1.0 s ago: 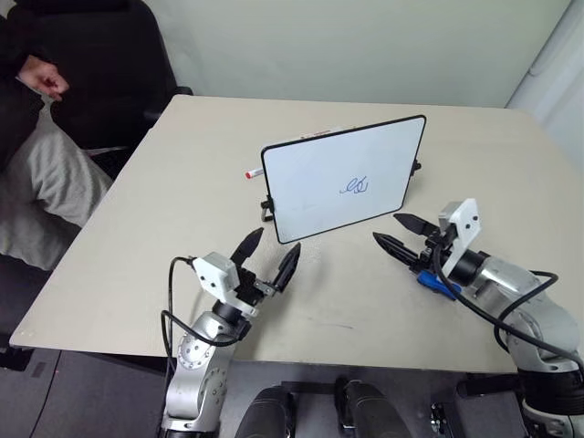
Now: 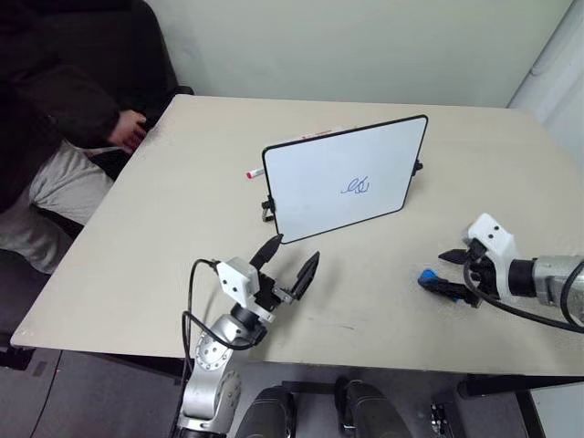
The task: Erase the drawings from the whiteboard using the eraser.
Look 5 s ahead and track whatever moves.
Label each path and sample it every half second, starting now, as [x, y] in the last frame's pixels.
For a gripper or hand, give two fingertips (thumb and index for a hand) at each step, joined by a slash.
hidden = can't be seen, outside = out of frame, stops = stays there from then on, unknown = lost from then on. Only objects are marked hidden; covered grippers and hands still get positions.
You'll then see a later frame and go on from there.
blue eraser: [439, 285] [440, 285] [434, 278] [408, 237] [383, 196] [370, 180] [359, 181] [348, 181] [340, 184] [312, 192] [316, 183]
left gripper: [282, 234]/[318, 252] [280, 235]/[317, 252] [278, 236]/[315, 252] [275, 233]/[311, 249] [271, 229]/[306, 245] [268, 228]/[304, 244] [267, 227]/[302, 242] [265, 225]/[301, 239] [265, 224]/[299, 239] [267, 224]/[302, 239] [269, 224]/[304, 239]
right gripper: [438, 256]/[419, 281] [440, 272]/[426, 290] [435, 276]/[425, 284] [410, 235]/[399, 242] [385, 195]/[374, 199] [373, 179]/[362, 182] [362, 180]/[351, 183] [352, 181]/[341, 184] [344, 183]/[333, 187] [316, 191]/[305, 195] [320, 182]/[308, 186]
hand on the left: outside outside [25, 308]/[20, 294] [23, 308]/[17, 295] [21, 308]/[15, 295] [18, 310]/[12, 297] [13, 314]/[7, 301] [7, 318]/[3, 304] [1, 328]/[0, 314] stops
hand on the right: [145, 120]/[145, 136] [154, 136]/[134, 154] [158, 146]/[127, 165] [155, 146]/[124, 166] [153, 145]/[120, 167] [148, 146]/[115, 168] [140, 148]/[110, 170] [133, 149]/[104, 173] [107, 152]/[86, 170] [94, 146]/[89, 161] [94, 161]/[76, 185]

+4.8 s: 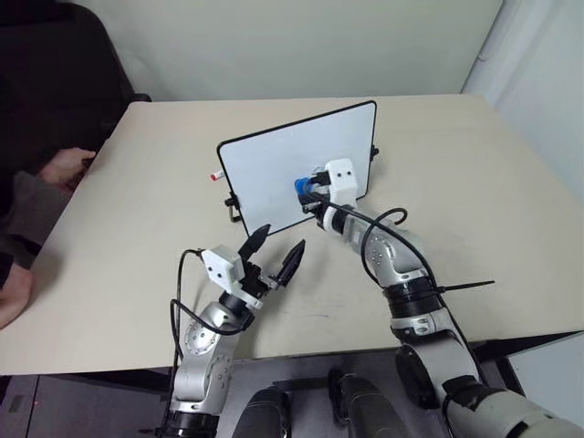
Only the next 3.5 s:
blue eraser: [306, 193] [332, 169] [320, 184] [312, 197] [322, 195] [341, 191] [357, 191] [381, 204]
right gripper: [309, 192]/[298, 196] [335, 168]/[323, 172] [324, 184]/[313, 188] [316, 196]/[305, 200] [326, 194]/[314, 198] [344, 190]/[332, 194] [360, 190]/[347, 195] [384, 203]/[373, 209]
hand on the right: [95, 153]/[83, 172] [92, 172]/[67, 206] [91, 175]/[67, 209] [89, 174]/[66, 211] [94, 172]/[72, 208] [99, 170]/[78, 205] [102, 168]/[79, 203] [107, 166]/[83, 202]

